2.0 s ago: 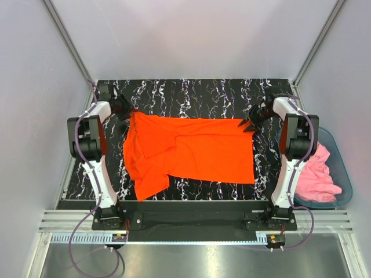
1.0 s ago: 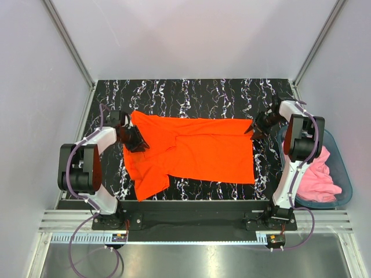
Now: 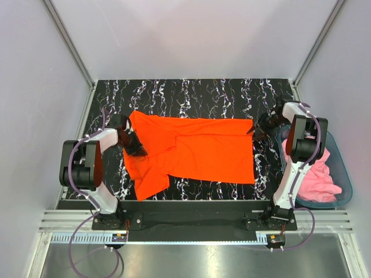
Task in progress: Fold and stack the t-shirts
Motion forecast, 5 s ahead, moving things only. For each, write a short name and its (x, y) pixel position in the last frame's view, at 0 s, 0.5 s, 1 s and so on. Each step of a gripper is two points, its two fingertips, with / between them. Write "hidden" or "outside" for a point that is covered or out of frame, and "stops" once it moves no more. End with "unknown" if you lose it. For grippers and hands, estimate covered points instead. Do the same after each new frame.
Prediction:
orange t-shirt: (185, 151) (185, 151) (185, 151) (185, 151) (185, 152) (185, 152) (185, 152) (185, 152) (185, 152) (186, 139) (186, 135)
robot's left gripper: (146, 155)/(147, 154) (146, 147)/(146, 147) (145, 145)/(145, 145) (144, 143)/(144, 143) (139, 142)/(139, 142) (137, 142)/(137, 142) (124, 139)/(136, 131) (124, 118)/(138, 112) (131, 121)/(138, 118) (132, 112)/(132, 112) (122, 119)/(133, 111)
robot's right gripper: (248, 133)/(253, 139) (250, 131)/(253, 135) (250, 133)/(251, 133) (251, 133)/(251, 133) (252, 134)/(252, 134) (252, 135)/(252, 135) (252, 126)/(258, 133) (250, 118)/(259, 126) (245, 124)/(252, 129) (250, 115)/(250, 116) (252, 102)/(263, 109)

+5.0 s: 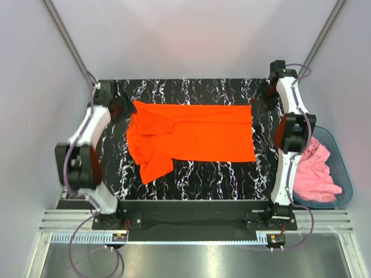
orange t-shirt: (186, 135) (186, 135) (186, 135) (186, 134) (187, 134) (188, 133) (191, 129) (190, 124) stops
robot's left gripper: (123, 120)/(135, 113) (137, 178)/(147, 171) (145, 180)/(148, 177) (145, 173)/(145, 173) (146, 165)/(146, 165) (146, 161)/(146, 161) (150, 129)/(150, 129) (147, 102)/(147, 102) (148, 105)/(148, 105) (138, 108)/(148, 104) (127, 133)/(139, 127)
robot's right gripper: (252, 104)/(263, 110) (231, 141)/(243, 147) (234, 153)/(246, 160) (245, 155)/(252, 162) (248, 157)/(253, 162) (252, 158)/(252, 158) (251, 141)/(251, 141) (251, 128)/(251, 128) (249, 124)/(249, 124) (252, 111)/(259, 116) (232, 124)/(238, 129)

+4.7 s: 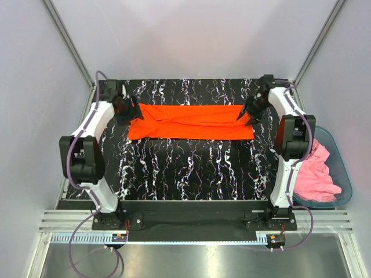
orange t-shirt: (190, 122) (189, 122) (188, 122) (186, 123) (185, 123) (185, 123) (185, 123) (185, 123) (186, 123) (186, 123) (185, 132)
robot's left gripper: (131, 124)/(143, 119) (127, 138)/(137, 132) (128, 136)/(128, 136) (131, 124)/(136, 122) (163, 130)/(166, 128) (163, 131)/(166, 130) (162, 128)/(167, 125) (162, 132)/(167, 129) (146, 132)/(152, 128) (146, 126)/(149, 124) (150, 114)/(152, 112)
robot's right gripper: (237, 119)/(246, 125) (234, 129)/(241, 134) (238, 129)/(243, 133) (239, 127)/(244, 130) (201, 126)/(204, 127) (201, 125)/(202, 126) (210, 114)/(214, 117) (227, 124)/(232, 127) (232, 125)/(239, 128) (227, 125)/(227, 125) (219, 154)/(219, 154)

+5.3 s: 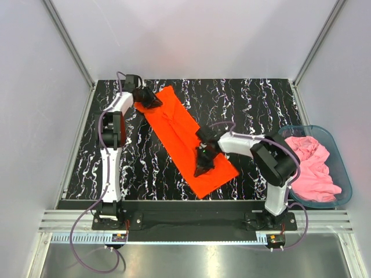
orange t-shirt: (185, 142) (180, 141) (177, 141) (177, 142) (179, 144) (179, 144) (179, 144) (180, 144) (180, 132) (181, 123) (181, 122)
robot's left gripper: (160, 105)/(162, 103) (182, 94)/(183, 92) (156, 88)/(162, 83) (145, 171)/(152, 167) (143, 177)/(152, 172) (151, 188)/(159, 183) (152, 192)/(160, 187) (158, 194)/(158, 194) (162, 165)/(162, 165) (163, 128)/(163, 128) (164, 123)/(164, 123)
robot's right gripper: (196, 175)/(196, 175) (159, 174)/(159, 174) (169, 168)/(176, 170) (194, 184)/(194, 184) (200, 190)/(200, 190) (200, 191)/(206, 192) (198, 197)/(205, 200) (199, 198)/(199, 198) (200, 166)/(200, 166) (202, 126)/(202, 126) (201, 124)/(201, 124)

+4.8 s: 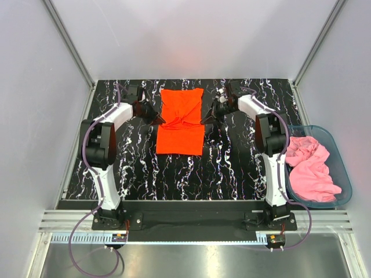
robot's left gripper: (165, 122)/(165, 122) (161, 124)/(164, 121) (168, 131)/(171, 129) (172, 130)/(175, 128) (169, 111)/(175, 109) (167, 134)/(170, 133) (166, 118)/(169, 116) (166, 116)/(169, 114) (180, 122)/(183, 120) (169, 117)/(173, 114) (171, 136)/(173, 134)
robot's right gripper: (201, 123)/(201, 123) (200, 122)/(201, 124) (200, 128)/(204, 131) (192, 132)/(192, 132) (190, 105)/(191, 105) (191, 119)/(193, 120) (191, 124)/(192, 125) (192, 116)/(195, 118) (195, 120)/(197, 121) (199, 120)/(203, 123) (184, 134)/(184, 135)

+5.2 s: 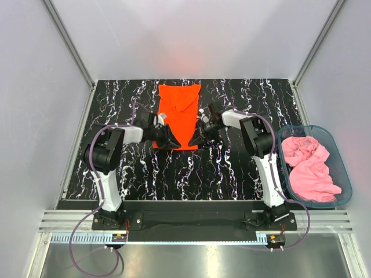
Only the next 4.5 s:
orange t-shirt: (177, 118) (178, 121) (179, 123) (181, 124) (183, 124) (187, 123) stops
robot's left gripper: (178, 147)/(181, 145) (171, 145)/(174, 142) (161, 156)/(164, 154) (160, 151)/(163, 148) (166, 127)/(168, 124) (158, 126)/(162, 121) (170, 164)/(175, 155) (169, 162)/(171, 155) (170, 160)/(170, 154) (171, 160)/(172, 153)
robot's right gripper: (189, 145)/(190, 146) (201, 149)/(201, 149) (187, 153)/(188, 154) (201, 152)/(202, 154) (193, 124)/(194, 126) (207, 125)/(212, 131) (213, 150)/(219, 160) (213, 149)/(216, 155) stops

